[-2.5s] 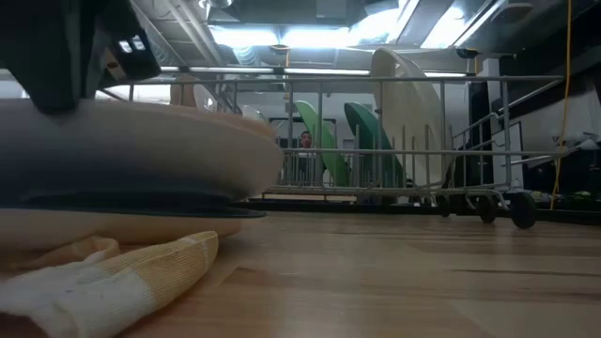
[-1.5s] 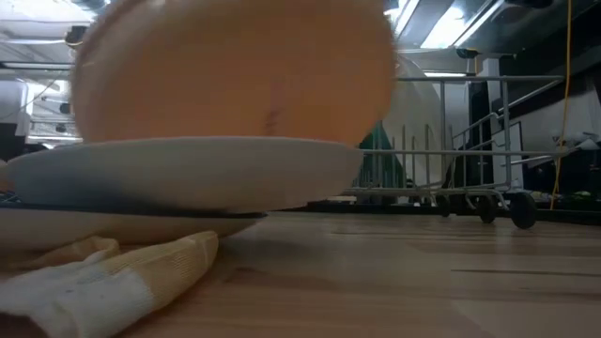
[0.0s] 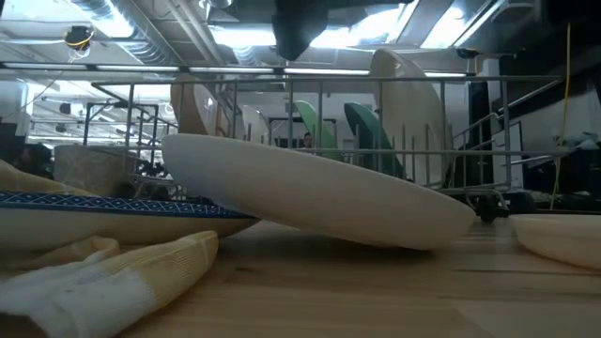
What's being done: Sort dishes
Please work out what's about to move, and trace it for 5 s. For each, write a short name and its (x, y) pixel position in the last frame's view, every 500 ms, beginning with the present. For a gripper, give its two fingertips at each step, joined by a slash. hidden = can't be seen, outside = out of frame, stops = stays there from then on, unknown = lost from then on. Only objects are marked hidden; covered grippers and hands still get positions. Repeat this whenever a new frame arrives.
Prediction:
peach plate: (596, 241) (596, 241) (596, 241) (596, 241) (595, 220) (590, 154) (582, 88) (574, 23) hidden hidden hidden
robot's left gripper: outside (420, 9)/outside (420, 9)/outside (420, 9)/outside (425, 19)/outside outside outside outside outside outside outside

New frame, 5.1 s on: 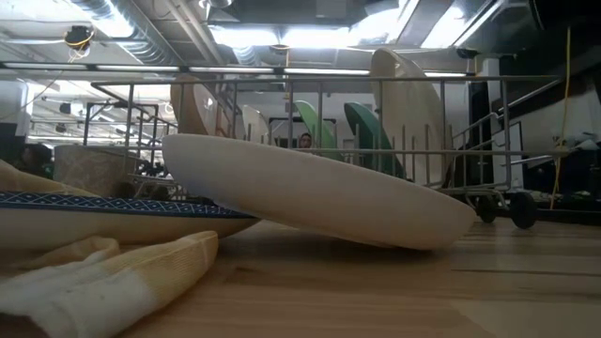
peach plate: hidden (267, 8) (253, 51) (246, 95) (248, 122) (256, 124) (265, 120) (269, 130) (266, 130) (268, 131) (270, 131)
wire dish rack: (329, 141) (329, 141) (329, 141) (332, 142) (337, 144) (346, 145) (355, 145) stops
robot's left gripper: outside outside (260, 47)/(263, 45) (254, 71)/(258, 69) (264, 103)/(268, 102) (276, 102)/(279, 101) (275, 94)/(279, 92) (274, 99)/(286, 93) (268, 101)/(281, 94) (246, 74)/(258, 66) (256, 16)/(266, 3)

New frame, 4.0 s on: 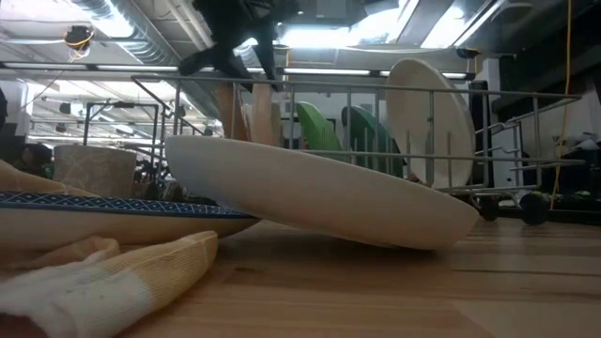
white plate: (321, 192) (321, 192) (321, 192) (321, 192) (321, 192) (321, 192) (321, 192) (321, 192) (339, 195) (351, 196) (352, 178)
robot's left gripper: (268, 101)/(281, 94) (246, 74)/(258, 66) (256, 16)/(266, 3) outside outside outside outside (242, 34)/(156, 12) (255, 155)/(190, 185) (258, 198)/(198, 236) (243, 209)/(234, 214)

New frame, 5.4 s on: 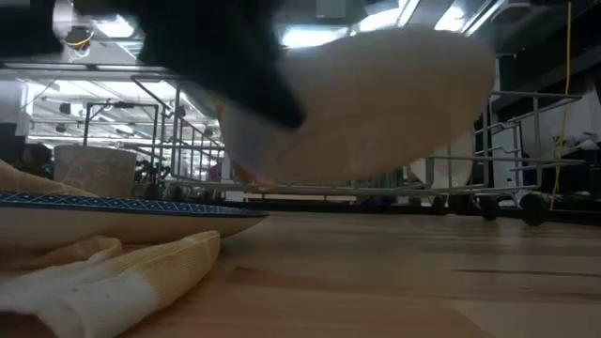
white plate: (357, 106) (385, 14) (361, 27) (336, 39) (331, 61) (327, 82) (325, 91) (323, 94) (320, 99) (312, 123) (310, 129)
robot's left gripper: (303, 130)/(302, 131) outside outside outside (359, 23)/(359, 22) (356, 45)/(356, 45) (351, 54)/(352, 53) (348, 58)/(350, 58) (336, 68)/(337, 67) (306, 86)/(319, 81) (304, 80)/(318, 75)

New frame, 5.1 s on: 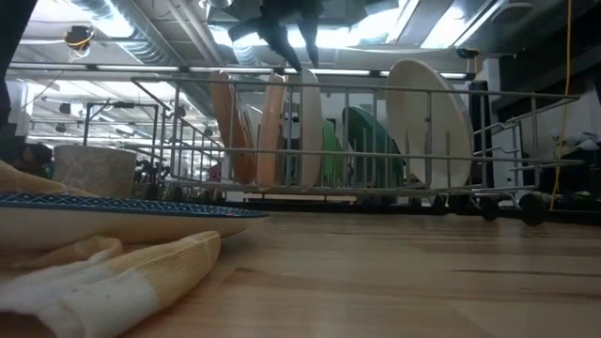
blue patterned plate: (113, 221) (113, 221) (113, 221) (113, 221) (113, 221) (113, 221) (113, 221) (113, 221) (113, 220) (118, 211) (129, 172)
yellow and white towel: (85, 263) (85, 263) (85, 263) (85, 263) (85, 263) (85, 263) (85, 263) (85, 263) (89, 261) (108, 248) (119, 236)
robot's left gripper: (303, 74)/(317, 69) (296, 10)/outside outside outside outside outside outside outside outside outside (5, 179)/outside
robot's right gripper: outside outside outside outside outside (314, 52)/(334, 90) (324, 107)/(346, 139) (328, 109)/(351, 142) (328, 108)/(351, 141) (328, 108)/(351, 141) (333, 105)/(358, 140)

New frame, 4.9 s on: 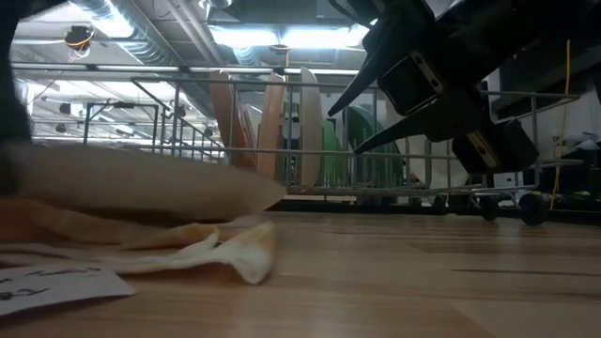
blue patterned plate: (127, 183) (135, 126) (140, 83) (130, 59) (149, 52) (192, 52) (215, 47) (228, 40) (238, 33) (210, 31) (188, 0)
yellow and white towel: (122, 235) (114, 240) (113, 241) (113, 241) (113, 241) (113, 241) (113, 245) (114, 250) (115, 255) stops
white paper note: (54, 286) (28, 297) (21, 300) (21, 300) (21, 300) (21, 300) hidden hidden hidden hidden hidden
robot's left gripper: outside (31, 7)/(31, 7) outside outside outside outside outside outside outside outside outside
robot's right gripper: (333, 105)/(358, 140) outside/(302, 42) outside outside outside outside outside outside outside outside outside

